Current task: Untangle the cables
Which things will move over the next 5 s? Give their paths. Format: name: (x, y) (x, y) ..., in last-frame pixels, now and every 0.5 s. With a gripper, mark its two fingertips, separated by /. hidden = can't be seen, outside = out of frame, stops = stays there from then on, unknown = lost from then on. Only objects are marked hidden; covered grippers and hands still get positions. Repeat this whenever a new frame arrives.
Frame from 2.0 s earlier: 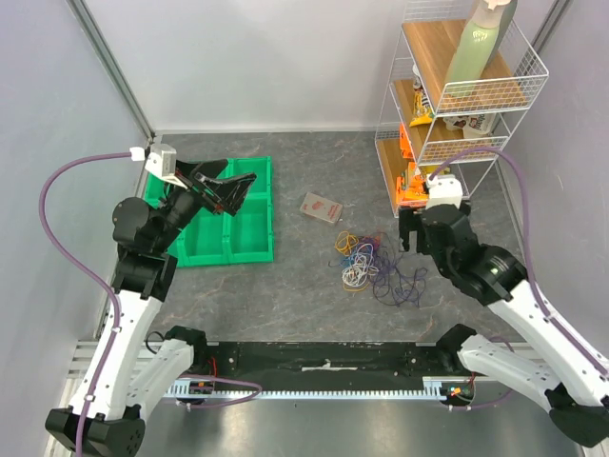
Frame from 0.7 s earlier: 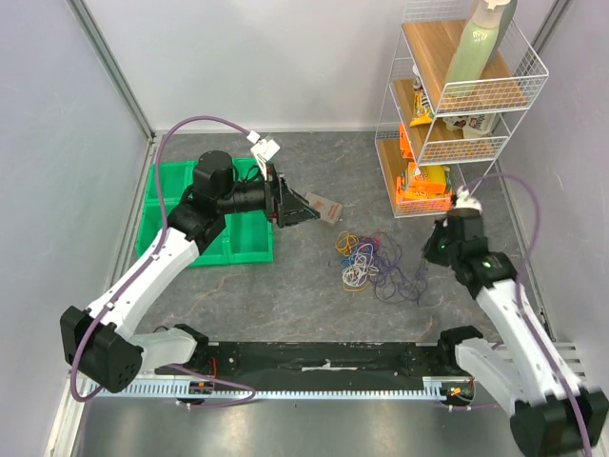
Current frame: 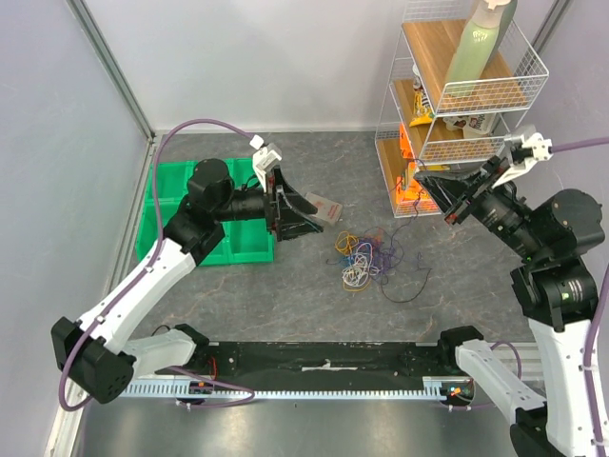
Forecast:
thin purple cable: (398, 228) (413, 167) (415, 157) (483, 111) (563, 123) (485, 110) (407, 151) (404, 172) (380, 185) (309, 184) (248, 183)
thin purple cable: (382, 259) (381, 257) (382, 269) (383, 273) (381, 269) (380, 268) (378, 265) (379, 266) (377, 265) stops
thin purple cable: (376, 259) (374, 260) (376, 271) (377, 275) (376, 271) (374, 269) (370, 262) (371, 264) (371, 263) stops
white cable: (359, 267) (359, 271) (359, 277) (362, 281) (363, 275) stops
yellow cable: (350, 253) (356, 254) (360, 261) (368, 266) stops
thin black cable: (392, 274) (383, 274) (360, 280) stops
red cable: (369, 242) (364, 248) (368, 256) (377, 261) (375, 254) (371, 254) (367, 252) stops
robot's left gripper: (318, 211)/(323, 227) (321, 206)/(324, 230) (407, 214)/(418, 237) (404, 232)/(408, 235) (374, 240)/(377, 241) (359, 239)/(372, 246) (356, 214)/(363, 233) (385, 225)/(388, 237) (385, 238)/(385, 238) (321, 193)/(321, 193) (262, 144)/(262, 144)
robot's right gripper: (419, 171)/(419, 171) (442, 103)/(442, 103) (442, 96)/(442, 96) (546, 52)/(546, 52) outside (539, 22)/(539, 22) (426, 102)/(426, 102) (415, 125)/(415, 125) (423, 148)/(425, 145) (386, 229)/(406, 223) (373, 243)/(389, 239)

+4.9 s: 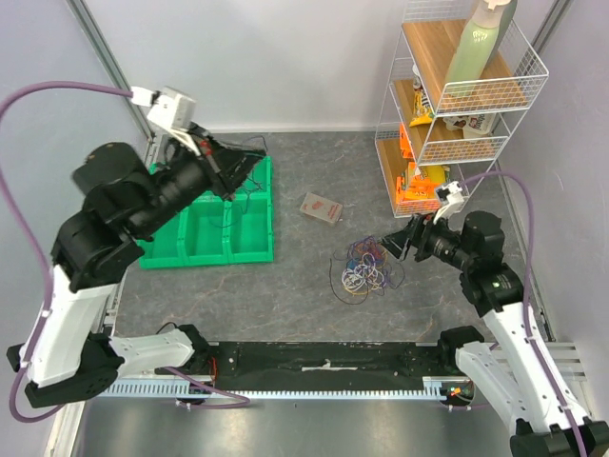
thin purple cable: (245, 183) (276, 186) (262, 191) (255, 198) (238, 189) (226, 192) (238, 207) (242, 218) (240, 228) (238, 232) (236, 234)
robot's left gripper: (267, 149)/(267, 149) (264, 136)/(264, 136) (250, 132)/(250, 132) (236, 163)/(236, 163) (218, 149)/(218, 149) (204, 135)/(204, 135) (228, 157)/(228, 157) (240, 179)/(240, 179) (251, 207)/(251, 207) (239, 210)/(258, 197) (242, 211)/(246, 209)
robot's right gripper: (377, 239)/(395, 234) (354, 262)/(368, 257) (355, 263)/(370, 259) (355, 264)/(370, 260) (353, 267)/(367, 264) (346, 270)/(360, 267) (346, 271)/(359, 268) stops

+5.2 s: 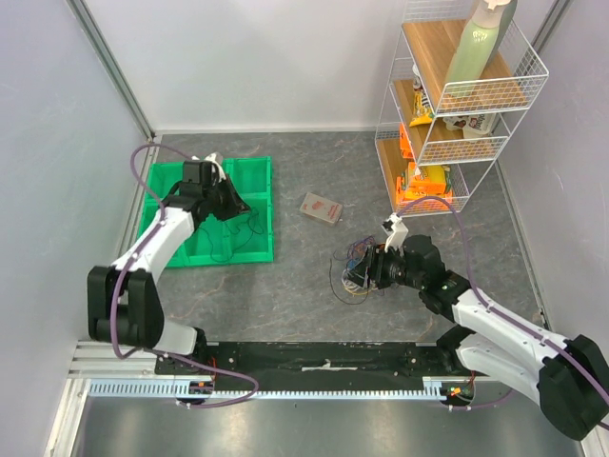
thin purple cable: (235, 234) (235, 234) (237, 236) (240, 235) (242, 233) (244, 231) (246, 231) (248, 231) stops
robot's left gripper: (250, 209)/(250, 209) (234, 218)/(259, 207) (238, 228)/(253, 222) (214, 239)/(234, 227) (208, 248)/(211, 243) (210, 254)/(214, 242) (215, 250)/(215, 250) (242, 217)/(242, 217) (249, 222)/(249, 222) (247, 241)/(247, 241) (247, 225)/(255, 220)

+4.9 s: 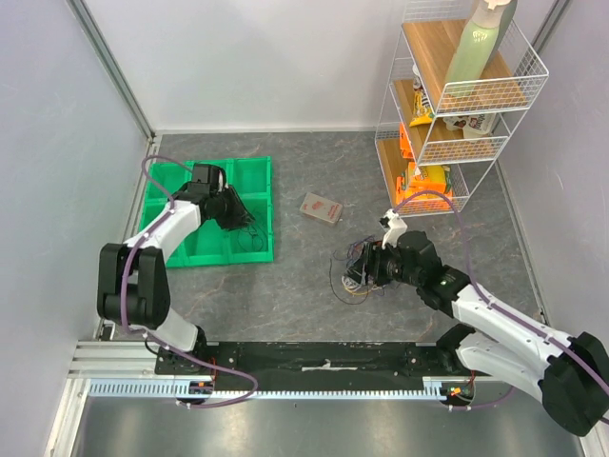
thin purple cable: (370, 264) (372, 264) (374, 265) (430, 263) (487, 261) (523, 257) (448, 244) (384, 242) (378, 245) (367, 238) (267, 194)
thin purple cable: (364, 260) (365, 260) (367, 260) (361, 262) (355, 265) stops
white cable: (360, 277) (363, 273) (363, 273) (354, 277) (345, 280) (337, 283) stops
yellow cable: (367, 268) (368, 266) (368, 266) (362, 268) (355, 270) (349, 272) stops
thin black cable: (357, 278) (357, 278) (357, 278) (350, 279) (343, 280) (337, 281) stops
blue cable: (356, 264) (356, 264) (358, 264) (349, 267) (340, 270) (332, 272) stops
robot's left gripper: (248, 224)/(254, 220) (274, 219)/(293, 217) (342, 265)/(361, 271) (350, 259)/(350, 259) (334, 263)/(334, 263) (331, 265)/(331, 265) (335, 260)/(351, 267) (343, 222)/(355, 245) (384, 244)/(390, 262) (381, 234)/(381, 234) (267, 142)/(267, 142)
robot's right gripper: (346, 271)/(362, 268) (382, 263)/(400, 264) (390, 276)/(390, 276) (398, 249)/(398, 249) (522, 235)/(522, 235) outside (470, 220)/(470, 220) (393, 227)/(393, 227) (387, 232)/(387, 232) (388, 235)/(412, 221) (400, 233)/(427, 225)

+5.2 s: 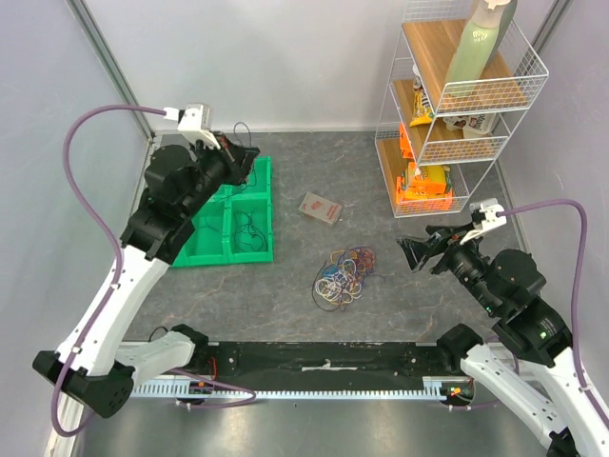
thin purple cable: (237, 181) (240, 198) (239, 165) (249, 202) (248, 229) (249, 240) stops
thin purple cable: (354, 267) (354, 267) (354, 267) (354, 267) (354, 267) (354, 267) (355, 267) (364, 263) (388, 252) (412, 242) (431, 237)
red cable: (361, 260) (361, 260) (361, 260) (361, 260) (361, 260) (361, 260) (361, 260) (361, 263) (361, 269) (362, 275) (363, 279)
robot's left gripper: (258, 148)/(258, 148) (249, 170)/(249, 170) (247, 128)/(247, 128) (256, 168)/(256, 168) (252, 209)/(252, 209) (254, 226)/(268, 216) (295, 230)/(309, 228) (349, 268)/(357, 269) (345, 279)/(350, 280) (346, 280)/(356, 282) (346, 280)/(355, 282)
robot's right gripper: (399, 235)/(426, 226) (398, 238)/(424, 230) (395, 239)/(421, 231) (394, 240)/(421, 232) (393, 242)/(419, 234) (375, 255)/(399, 249) (371, 264)/(386, 263) (372, 253)/(382, 252) (384, 243)/(384, 243) (440, 207)/(440, 207) (548, 191)/(548, 191)

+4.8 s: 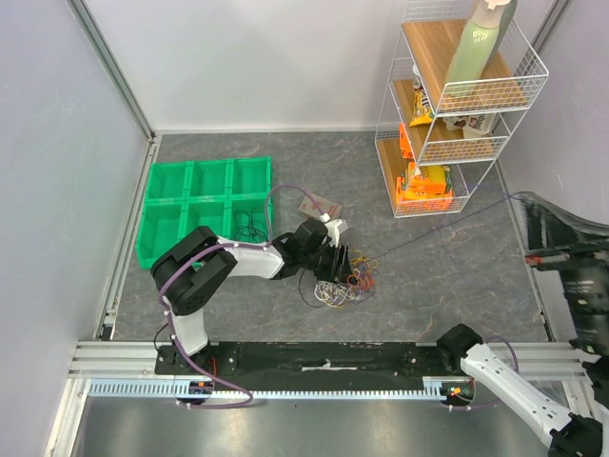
thin purple cable: (428, 234) (437, 242) (445, 250) (445, 253) (439, 273) (424, 281) (422, 293) (341, 203) (277, 174) (247, 192) (245, 185)
thin black cable: (328, 286) (330, 285) (333, 283) (344, 280) (354, 297) stops
robot's left gripper: (346, 280)/(355, 282) (346, 280)/(355, 282) (343, 279)/(358, 282) (358, 255)/(368, 266) (365, 229)/(376, 249) (425, 224)/(434, 251) (450, 266)/(450, 266) (395, 200)/(395, 200) (251, 114)/(251, 114) (249, 164)/(249, 164) (240, 159)/(240, 159)
robot's right gripper: (527, 189)/(527, 189) (600, 196)/(600, 196) (525, 201)/(525, 201) (484, 226)/(484, 226) (468, 237)/(468, 237) (459, 242)/(459, 242) (452, 246)/(452, 246) (457, 246)/(488, 238) (452, 246)/(483, 239) (450, 246)/(481, 239) (447, 246)/(478, 238)

